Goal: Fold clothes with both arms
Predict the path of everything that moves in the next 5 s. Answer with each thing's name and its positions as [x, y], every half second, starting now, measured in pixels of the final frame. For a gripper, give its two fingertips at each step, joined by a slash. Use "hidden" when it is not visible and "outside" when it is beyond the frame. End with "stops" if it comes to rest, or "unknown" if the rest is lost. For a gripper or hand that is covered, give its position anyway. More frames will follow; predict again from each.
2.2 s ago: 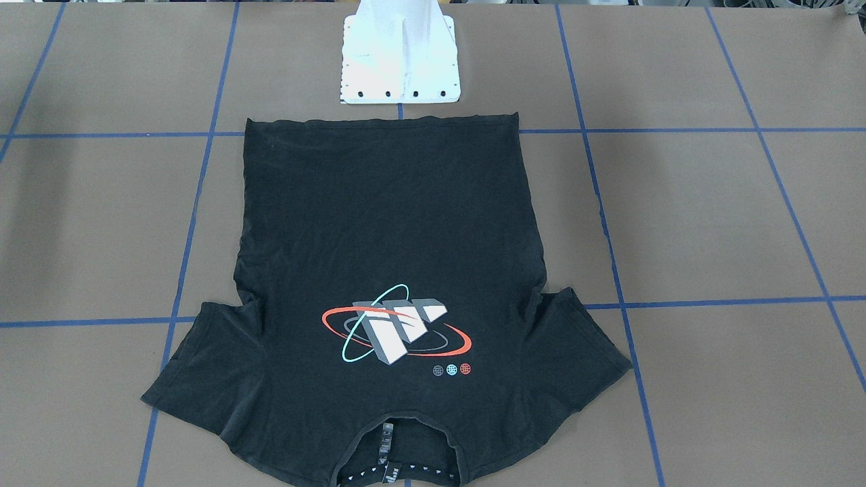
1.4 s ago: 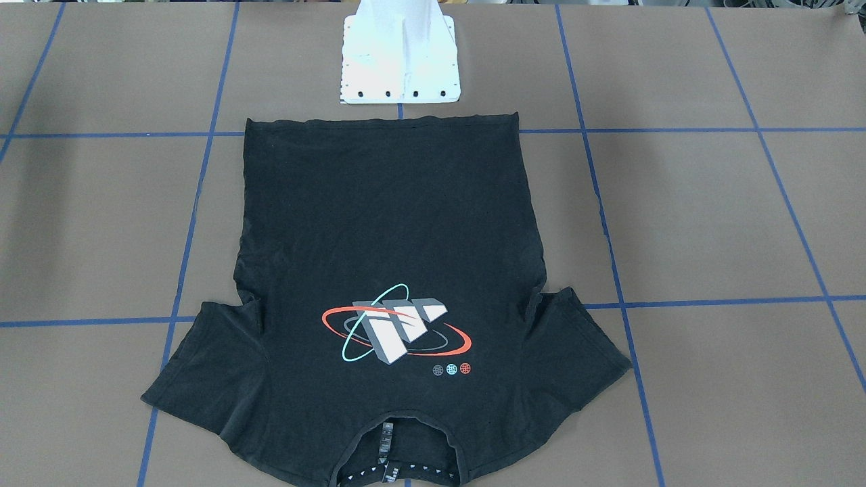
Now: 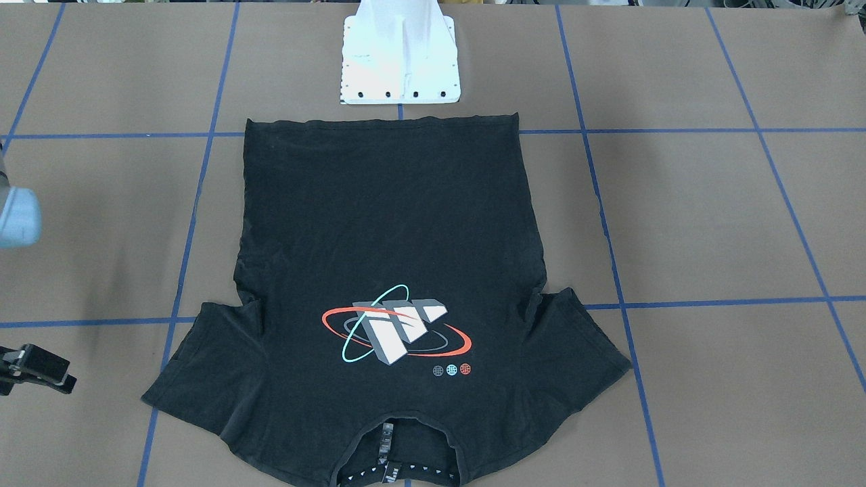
robot's right gripper: [71, 386]/[15, 388] [116, 416]/[73, 407] [139, 417]/[96, 407] [157, 420]/[116, 410] [156, 410]/[120, 402] [158, 407]/[130, 400] [149, 404]/[146, 403] [192, 380]/[192, 380] [298, 350]/[298, 350] [321, 360]/[321, 360] [344, 364]/[317, 357]

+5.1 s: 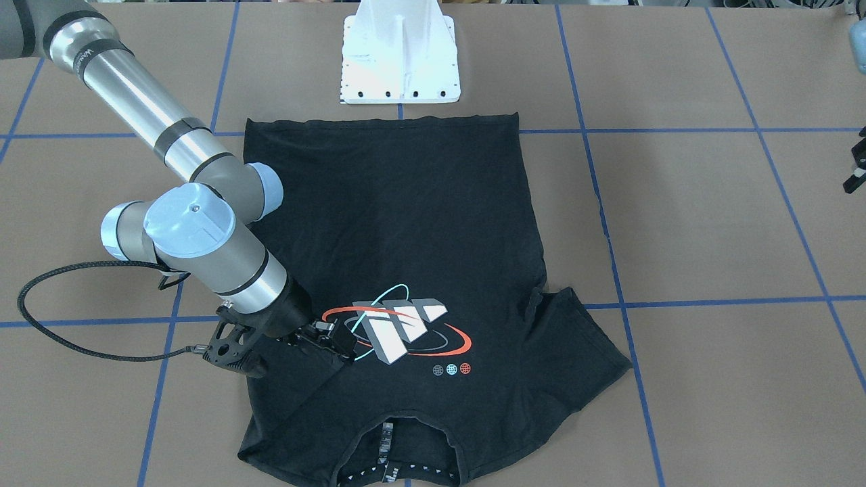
robot's left gripper: outside/[849, 190] [792, 302]/[739, 277] [712, 381]/[663, 355] [645, 376]/[616, 362] [636, 375]/[618, 366] [639, 379]/[621, 371] [626, 374]/[626, 374] [635, 353]/[635, 353] [579, 350]/[579, 350] [500, 371]/[500, 371] [477, 377]/[469, 376]
robot's right gripper: [347, 361]/[315, 354] [312, 312]/[272, 307] [262, 277]/[225, 274] [239, 271]/[205, 268] stops

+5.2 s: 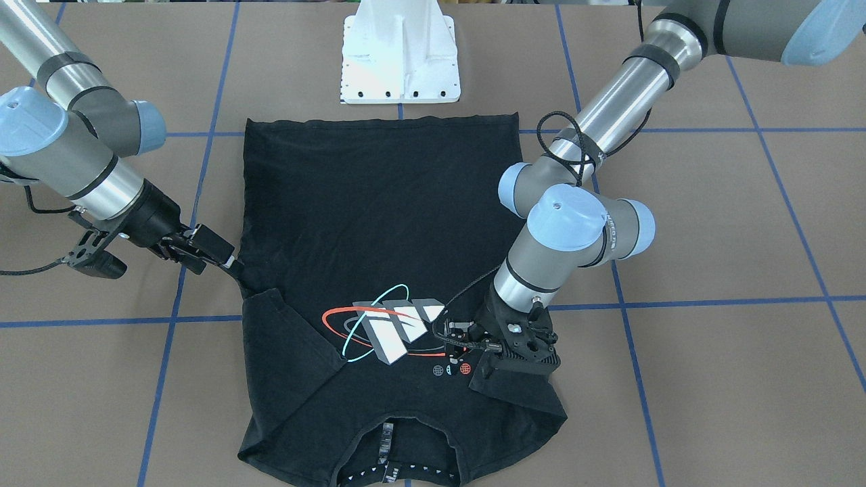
robot's left gripper: [480, 374]/[455, 371] [505, 321]/[456, 309] [539, 263]/[494, 247] [543, 261]/[499, 246] [539, 257]/[496, 242] [539, 252]/[496, 236] [544, 252]/[502, 237] stops
robot's right gripper: [240, 274]/[205, 270] [243, 260]/[214, 249] [251, 191]/[219, 174] [254, 146]/[229, 128] [259, 123]/[236, 107] [261, 122]/[238, 107] [265, 121]/[242, 107] [265, 125]/[243, 111] [262, 129]/[241, 116] [257, 129]/[246, 122] [254, 123]/[253, 123]

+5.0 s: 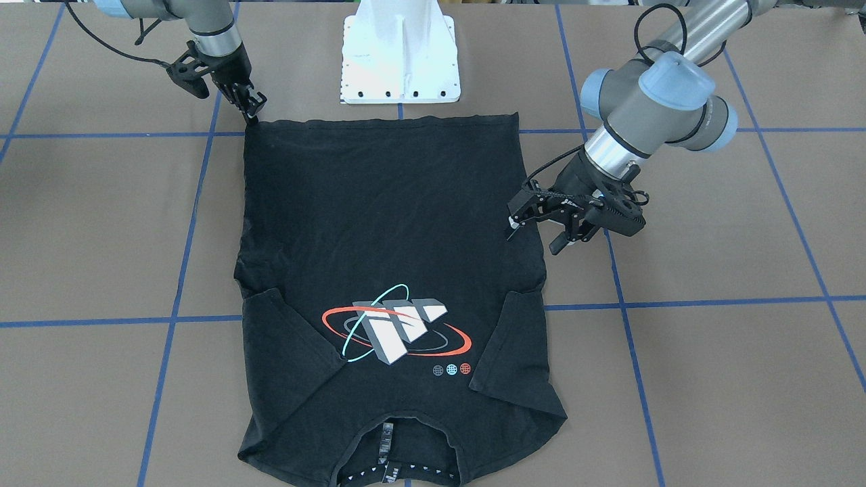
robot's left gripper: [549, 252]/[507, 239] [546, 228]/[506, 214] [557, 150]/[523, 139] [549, 113]/[519, 110] [542, 110]/[512, 109] [534, 109]/[503, 109] [520, 117]/[495, 117] [521, 120]/[499, 121] [519, 122]/[502, 123] [517, 122]/[503, 123] [511, 122]/[509, 122]
robot's right gripper: [254, 124]/[253, 123] [257, 115]/[256, 115] [260, 105]/[259, 104] [247, 113]/[246, 112] stops

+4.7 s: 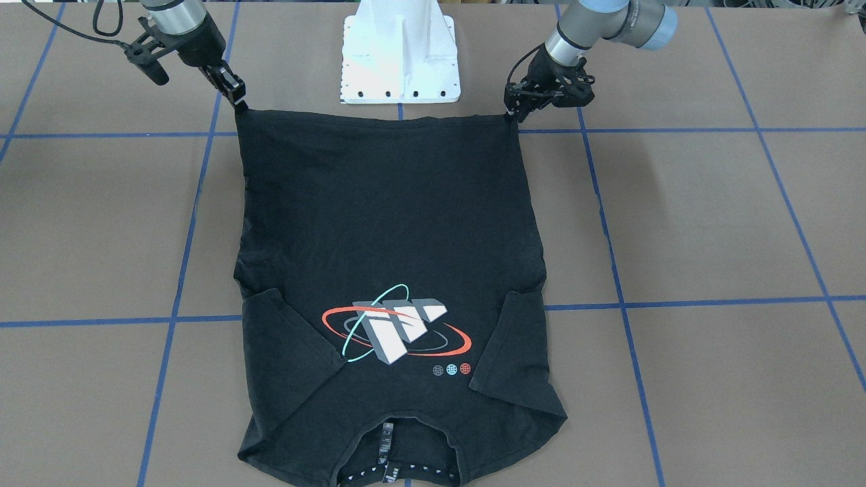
black printed T-shirt: [392, 299] [395, 293] [398, 286] [401, 279] [402, 270] [402, 281] [403, 306] [405, 320] [408, 327] [409, 331] [410, 335]
robot's left gripper: [516, 122]/[503, 123] [510, 122]/[510, 122] [509, 105]/[509, 105] [521, 73]/[521, 73] [523, 71]/[522, 71] [535, 102]/[534, 102] [550, 180]/[549, 180] [574, 247]/[573, 247] [591, 309]/[590, 309] [603, 323]/[603, 323] [604, 340]/[603, 340]
robot's right gripper: [243, 111]/[243, 111] [244, 111]/[243, 111] [246, 108]/[245, 107] [258, 80]/[257, 80] [263, 57]/[262, 57] [249, 82]/[248, 82] [234, 152]/[234, 152] [214, 235]/[213, 234] [212, 289]/[211, 288] [206, 301]/[205, 300] [200, 317]/[199, 316]

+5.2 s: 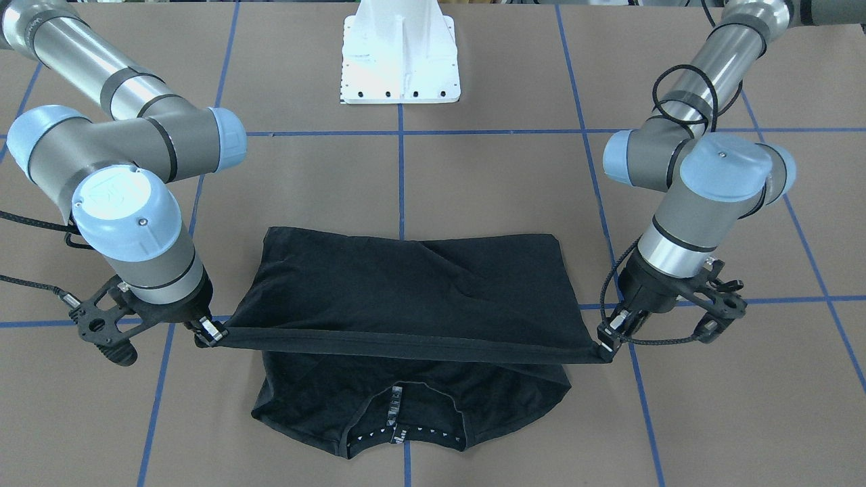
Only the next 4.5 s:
robot's left gripper: [604, 356]/[604, 356] [608, 371]/[607, 371] [604, 379]/[604, 379] [606, 383]/[605, 383] [611, 383]/[606, 388] stops
robot's right gripper: [204, 331]/[203, 329] [210, 361]/[209, 360] [214, 364]/[213, 363] [224, 373]/[223, 372] [234, 388]/[225, 380] [256, 371]/[223, 338] [255, 286]/[227, 260] [270, 262]/[244, 243] [278, 254]/[253, 239] [273, 249]/[270, 247]

